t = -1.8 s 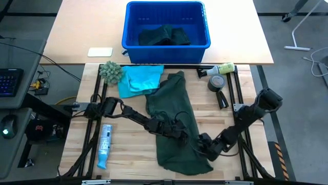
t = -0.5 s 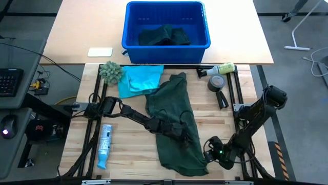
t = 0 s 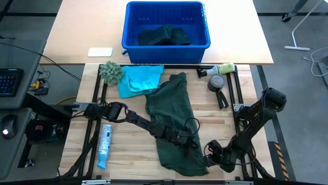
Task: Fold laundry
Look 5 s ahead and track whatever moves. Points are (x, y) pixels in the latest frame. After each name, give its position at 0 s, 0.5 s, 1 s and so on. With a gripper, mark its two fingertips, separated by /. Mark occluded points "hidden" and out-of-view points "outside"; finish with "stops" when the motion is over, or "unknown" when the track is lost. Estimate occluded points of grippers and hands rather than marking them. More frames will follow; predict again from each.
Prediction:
robot's left gripper: (198, 147)/(198, 147) (197, 147)/(197, 147) (194, 145)/(194, 145) (192, 148)/(192, 148) (182, 136)/(182, 136) (150, 172)/(150, 172) (142, 168)/(147, 170) (149, 151)/(153, 154) (154, 164)/(157, 162) (154, 160)/(158, 158) (161, 154)/(165, 153)
robot's right gripper: (205, 163)/(205, 163) (205, 164)/(205, 164) (211, 176)/(211, 176) (212, 175)/(212, 175) (205, 153)/(205, 153) (209, 154)/(209, 154) (211, 159)/(214, 157) (211, 162)/(214, 159) (217, 163)/(220, 160) (221, 167)/(225, 164) (212, 161)/(216, 159)

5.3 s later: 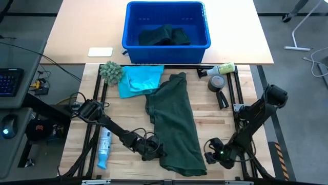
dark green shirt: (175, 125) (175, 125) (175, 125) (175, 127) (174, 128) (172, 120) (171, 108) (171, 103) (170, 101) stops
robot's left gripper: (160, 156)/(164, 155) (160, 159)/(164, 158) (164, 154)/(164, 154) (165, 158)/(165, 158) (166, 157)/(166, 157) (163, 142)/(163, 142) (157, 118)/(157, 118) (157, 98)/(157, 98) (151, 88)/(151, 88) stops
robot's right gripper: (207, 161)/(211, 160) (200, 166)/(205, 166) (199, 162)/(199, 162) (200, 168)/(200, 168) (198, 161)/(198, 161) (192, 145)/(192, 145) (185, 118)/(185, 118) (184, 94)/(184, 94) (187, 83)/(187, 83) stops

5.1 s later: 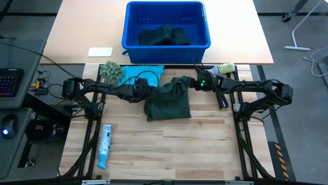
dark green shirt: (169, 101) (169, 101) (169, 101) (169, 101) (169, 101) (169, 101) (174, 134) (174, 136) stops
robot's left gripper: (151, 88)/(152, 88) (157, 88)/(158, 88) (153, 87)/(158, 89) (149, 83)/(155, 85) (168, 111)/(169, 111) (162, 110)/(162, 110) (161, 148)/(161, 148) (161, 150)/(161, 150) (166, 141)/(166, 141) (176, 150)/(176, 150) (176, 149)/(176, 149)
robot's right gripper: (186, 83)/(188, 83) (185, 87)/(188, 87) (185, 88)/(188, 88) (190, 86)/(192, 85) (185, 105)/(185, 105) (181, 108)/(181, 108) (190, 140)/(190, 140) (191, 147)/(191, 147) (189, 139)/(189, 139) (183, 144)/(183, 144) (178, 138)/(178, 138)

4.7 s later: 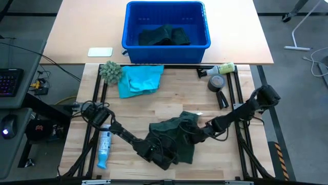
robot's left gripper: (177, 151)/(177, 151) (175, 150)/(175, 150) (174, 148)/(174, 148) (165, 125)/(165, 125) (173, 142)/(173, 142) (169, 148)/(169, 148) (170, 147)/(170, 147) (165, 116)/(165, 116) (143, 78)/(144, 79) (132, 75)/(135, 81) (137, 70)/(140, 76)
robot's right gripper: (182, 143)/(182, 143) (169, 126)/(169, 126) (171, 102)/(171, 102) (195, 115)/(195, 115) (183, 112)/(183, 112) (190, 110)/(190, 110) (195, 98)/(195, 98) (201, 98)/(201, 98) (199, 99)/(199, 99) (192, 100)/(192, 100) (187, 101)/(187, 101)

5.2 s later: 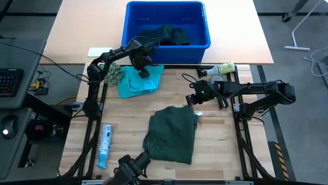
dark green shirt: (171, 135) (171, 135) (171, 135) (171, 135) (171, 135) (171, 135) (171, 135) (171, 135) (174, 137) (177, 139) (178, 139)
folded turquoise shirt: (139, 81) (139, 83) (141, 83) (144, 88) (145, 84) (149, 92) (156, 120) (170, 134) (174, 135) (179, 137) (179, 137)
robot's left gripper: (138, 71)/(141, 76) (138, 84)/(143, 88) (142, 86)/(144, 88) (148, 90)/(148, 90) (146, 80)/(146, 80) (150, 89)/(150, 89) (156, 115)/(156, 115) (171, 129)/(171, 129) (179, 134)/(180, 136) (184, 128)/(188, 133) (179, 108)/(184, 115)
robot's right gripper: (187, 101)/(187, 101) (187, 103)/(187, 103) (187, 104)/(187, 104) (190, 98)/(190, 98) (193, 93)/(193, 93) (197, 92)/(197, 92) (205, 93)/(205, 93) (207, 95)/(207, 95) stops

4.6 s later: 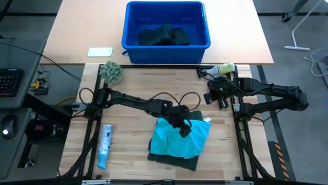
dark green shirt: (178, 139) (178, 139) (178, 139) (175, 135) (162, 112) (150, 94) (146, 94) (146, 94) (146, 94) (157, 103) (159, 97)
folded turquoise shirt: (179, 137) (179, 137) (179, 137) (177, 132) (163, 108) (151, 88) (147, 88) (147, 88) (147, 89) (157, 99) (160, 94)
robot's left gripper: (185, 126)/(189, 131) (178, 104)/(181, 111) (142, 102)/(142, 102) (133, 98)/(133, 98) (131, 84)/(131, 84) (104, 62)/(104, 62) (112, 68)/(112, 68) (143, 90)/(143, 90) (144, 84)/(144, 84) (144, 97)/(144, 97) (156, 102)/(156, 102)
robot's right gripper: (206, 96)/(206, 96) (205, 98)/(205, 98) (196, 125)/(196, 125) (186, 139)/(186, 139) (175, 129)/(175, 129) (151, 93)/(151, 93) (151, 92)/(151, 92) (165, 83)/(165, 83) (178, 98)/(178, 98) (184, 106)/(184, 106) (186, 107)/(186, 107)

